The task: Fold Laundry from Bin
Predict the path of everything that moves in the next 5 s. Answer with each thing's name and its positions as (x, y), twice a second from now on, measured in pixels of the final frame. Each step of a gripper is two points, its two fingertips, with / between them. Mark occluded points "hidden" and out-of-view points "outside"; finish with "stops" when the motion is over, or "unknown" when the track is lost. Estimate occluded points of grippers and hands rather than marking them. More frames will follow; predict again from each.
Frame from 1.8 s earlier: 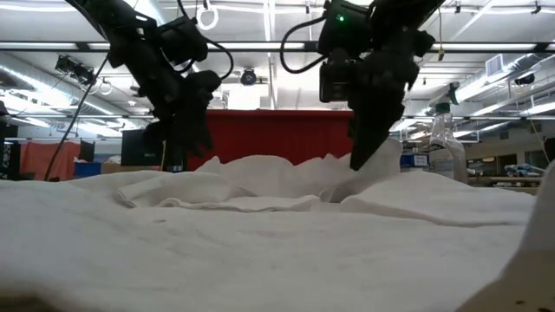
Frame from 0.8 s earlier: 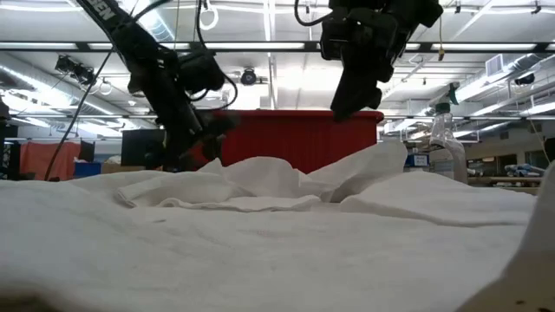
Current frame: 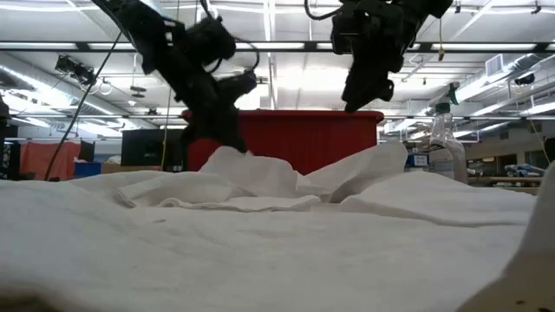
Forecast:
white button-up shirt: (277, 224) (277, 224) (277, 227) (277, 227) (277, 227) (277, 227) (277, 227) (277, 227) (277, 227) (279, 221) (283, 204)
robot's left gripper: (246, 152)/(246, 152) (258, 149)/(258, 149) (262, 197)/(265, 193) (245, 126)/(251, 108) (206, 164)/(218, 152) (191, 197)/(214, 180) (192, 196)/(214, 183) (202, 206)/(223, 194) (219, 197)/(222, 195) (237, 172)/(237, 172) (247, 135)/(247, 135)
robot's right gripper: (346, 101)/(348, 112) (352, 112)/(355, 122) (351, 110)/(354, 121) (348, 116)/(354, 126) (360, 164)/(375, 180) (353, 179)/(377, 197) (346, 190)/(367, 206) (339, 193)/(360, 206) (339, 193)/(340, 194) (327, 178)/(328, 178) (316, 144)/(317, 145)

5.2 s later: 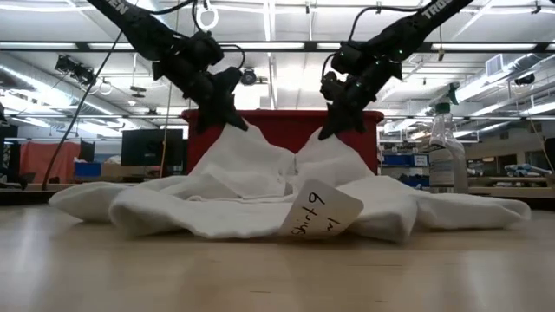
white button-up shirt: (286, 194) (286, 186) (287, 182) (288, 178) (290, 170) (296, 171) (302, 173) (304, 187) (304, 196) stops
robot's left gripper: (246, 131)/(246, 131) (231, 124)/(231, 124) (235, 115)/(235, 115) (235, 93)/(235, 93) (214, 90)/(214, 90) (184, 113)/(184, 113) (175, 122)/(175, 122) (158, 186)/(158, 186) (160, 176)/(152, 160) (170, 120)/(157, 82) (259, 149)/(260, 125)
robot's right gripper: (320, 139)/(321, 140) (334, 131)/(335, 131) (342, 113)/(342, 113) (338, 107)/(338, 107) (376, 110)/(375, 111) (408, 104)/(406, 104) (460, 119)/(458, 121) (495, 162)/(486, 165) (526, 155)/(497, 172) (479, 110)/(460, 129) (369, 158)/(363, 165)

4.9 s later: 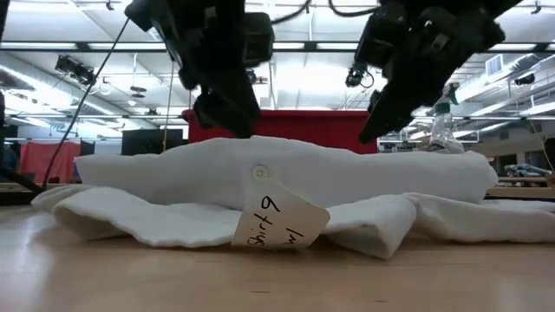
white button-up shirt: (304, 196) (302, 199) (302, 199) (301, 200) (300, 201) (289, 207) (261, 207) (243, 195) (255, 204) (281, 209) (293, 198)
robot's left gripper: (255, 141)/(256, 117) (224, 121)/(211, 65) (240, 168)/(247, 158) (245, 122)/(246, 109) (233, 174)/(241, 168) (194, 193)/(195, 184) (146, 185)/(133, 160) (272, 111)/(273, 82) (374, 158)/(370, 141) (299, 199)/(308, 199) (305, 133)/(309, 129)
robot's right gripper: (367, 133)/(361, 144) (379, 202)/(373, 205) (370, 186)/(365, 192) (371, 120)/(365, 133) (456, 110)/(430, 132) outside/(532, 118) outside outside outside outside (537, 129)/(525, 141)

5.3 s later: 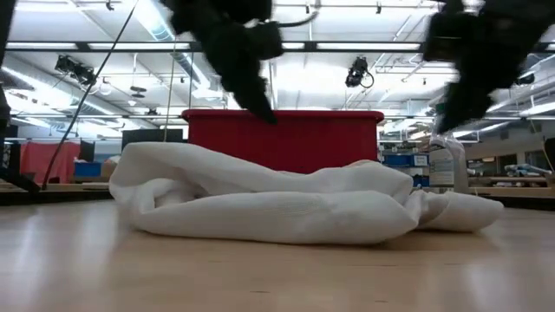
white button-up shirt: (293, 198) (293, 198) (297, 197) (342, 194) (382, 193) (392, 193) (401, 194) (402, 195) (401, 196) (378, 180) (346, 161)
robot's left gripper: (274, 124)/(272, 118) (184, 149)/(180, 138) (188, 158)/(186, 143) (205, 180)/(205, 167) (287, 169)/(290, 146) (301, 122)/(292, 122) (322, 151)/(266, 187) (358, 148)/(303, 204) (360, 186)/(314, 233) (305, 124)/(306, 123) (264, 115)/(265, 114)
robot's right gripper: (436, 124)/(434, 134) (331, 154)/(334, 160) (332, 198)/(334, 200) (321, 150)/(321, 156) (391, 92)/(385, 104) (420, 88)/(412, 101) (413, 90)/(409, 103) (411, 90)/(407, 104) (404, 83)/(401, 97) (419, 71)/(410, 84) (351, 98)/(343, 108)

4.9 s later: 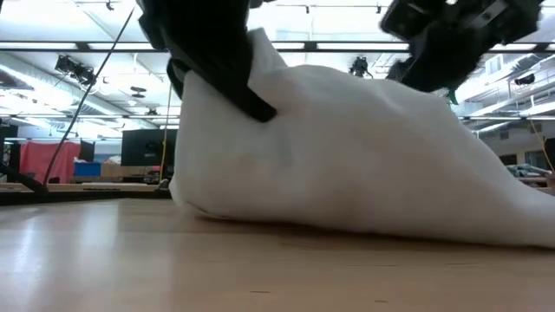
white button-up shirt: (349, 158) (334, 172) (356, 151) (362, 158) (370, 166) (369, 165) (372, 162) (380, 154) (396, 108) (382, 107) (367, 136)
robot's left gripper: (268, 117)/(269, 116) (223, 140)/(224, 139) (250, 107)/(251, 105) (272, 112)/(273, 110) (279, 130)/(281, 128) (282, 127)/(284, 125) (279, 128)/(281, 126) (283, 124)/(285, 122) (299, 11)/(300, 8) outside (262, 33)/(263, 30)
robot's right gripper: (384, 102)/(374, 112) (343, 197)/(337, 200) (385, 212)/(376, 217) (398, 120)/(387, 129) outside/(501, 73) outside/(475, 129) outside/(470, 194) (526, 200)/(519, 199) outside outside outside

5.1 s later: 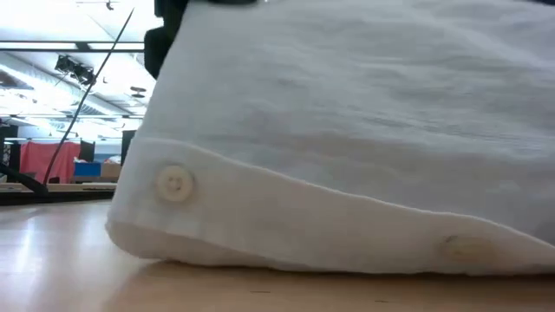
white button-up shirt: (364, 143) (360, 169) (366, 177) (382, 185) (397, 191) (403, 191) (405, 192) stops
robot's left gripper: (260, 51)/(261, 48) (262, 111)/(263, 110) (275, 127)/(276, 126) (286, 159)/(287, 159) (310, 152)/(311, 152) (293, 141)/(304, 139) (326, 104)/(340, 86) (337, 194)/(348, 196) stops
robot's right gripper: (550, 25)/(546, 30) (511, 99)/(509, 102) (495, 128)/(492, 131) (479, 163)/(477, 165) (483, 196)/(481, 198) (484, 199)/(482, 201) (476, 200)/(475, 201) (472, 206)/(471, 207) (487, 195)/(479, 216) (448, 104)/(438, 130) (416, 182)/(403, 191)

